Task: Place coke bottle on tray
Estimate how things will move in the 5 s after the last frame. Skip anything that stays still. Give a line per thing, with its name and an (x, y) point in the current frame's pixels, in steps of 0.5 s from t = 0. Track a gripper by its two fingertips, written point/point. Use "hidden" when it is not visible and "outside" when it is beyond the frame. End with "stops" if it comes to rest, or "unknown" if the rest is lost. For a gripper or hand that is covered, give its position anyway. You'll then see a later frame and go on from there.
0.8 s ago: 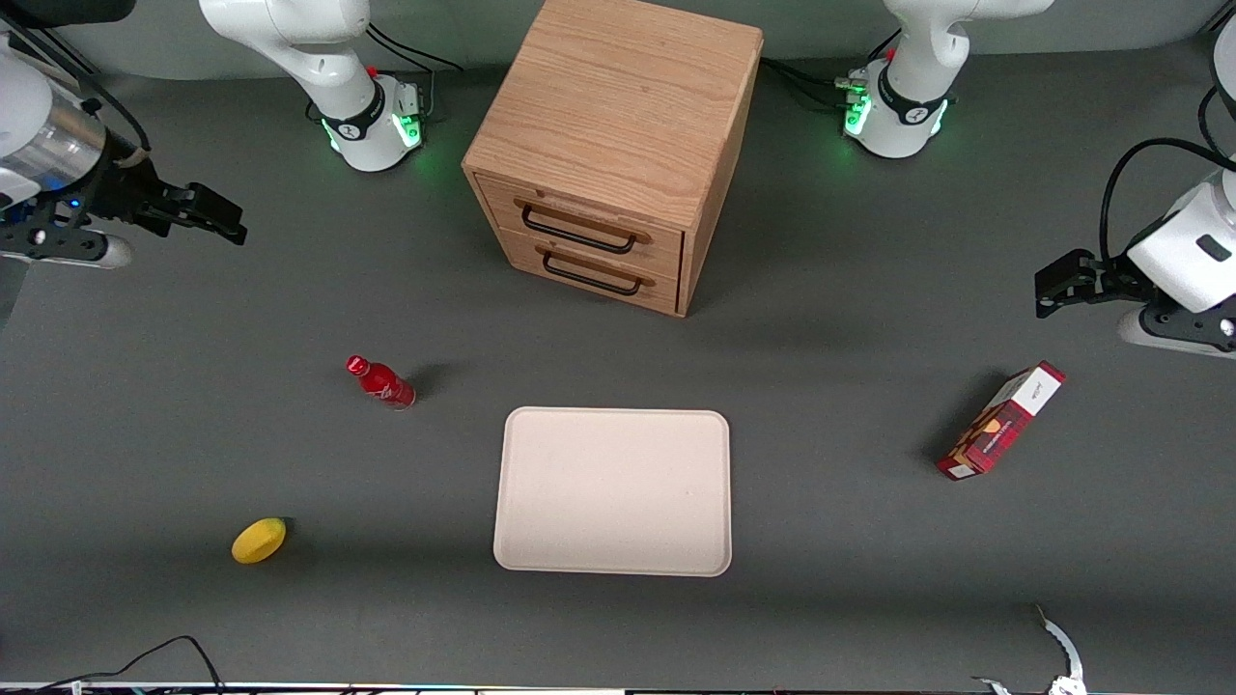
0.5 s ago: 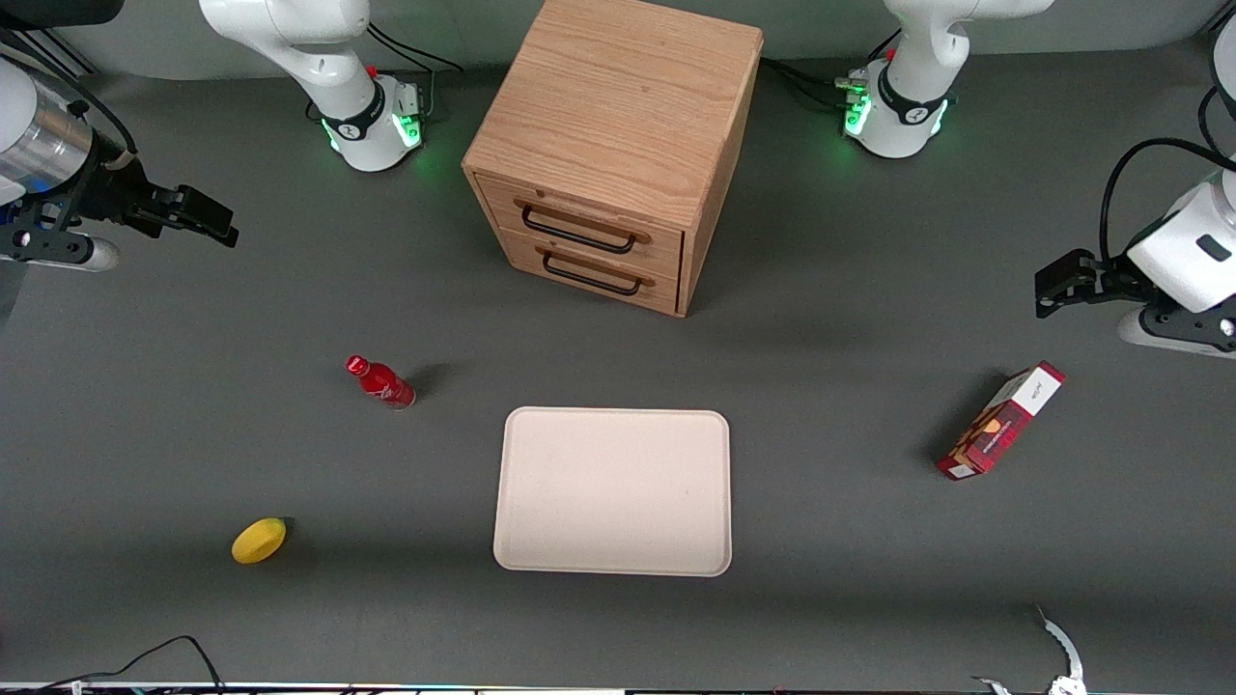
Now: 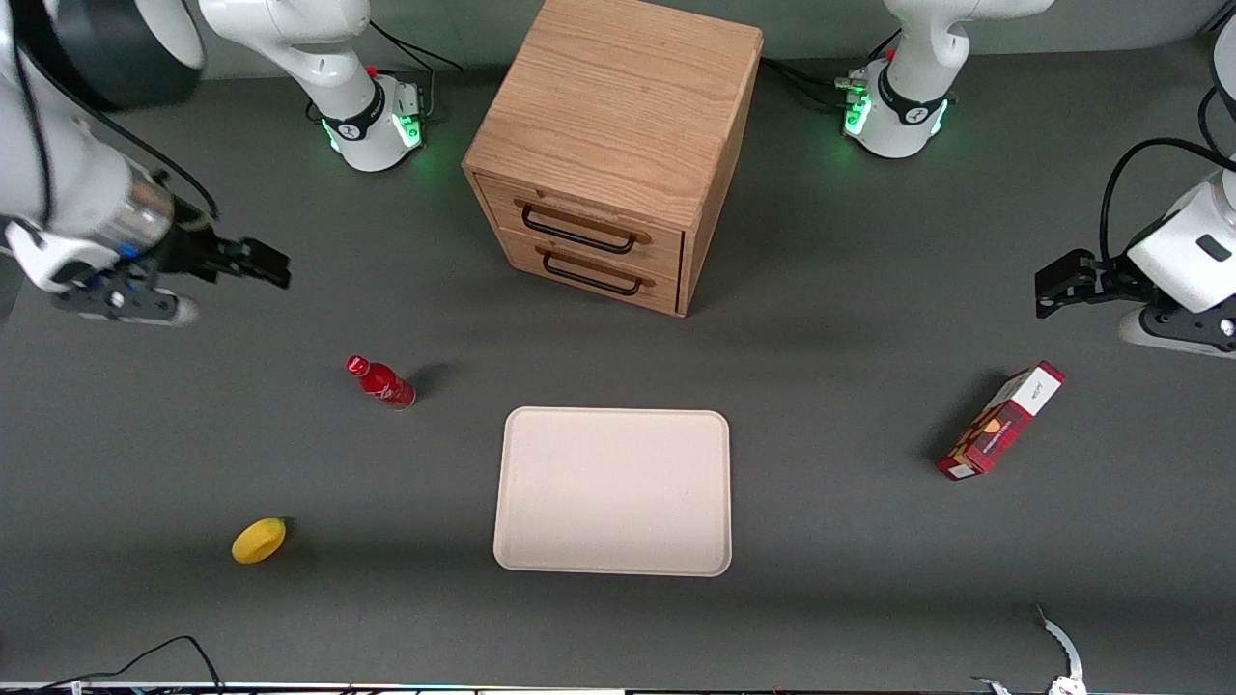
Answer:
red coke bottle: (382, 382) (382, 382) (382, 382) (382, 382) (366, 379) (385, 399) (442, 440) (494, 482) (512, 505) stops
gripper: (220, 276)/(286, 282) (307, 348)/(363, 355) (331, 364)/(384, 370) (351, 371)/(374, 374) (348, 372)/(366, 374) (286, 333)/(308, 336) (359, 355)/(380, 361) (464, 470)/(480, 482) (486, 490)/(501, 502) (463, 475)/(507, 507) (306, 318)/(380, 338)

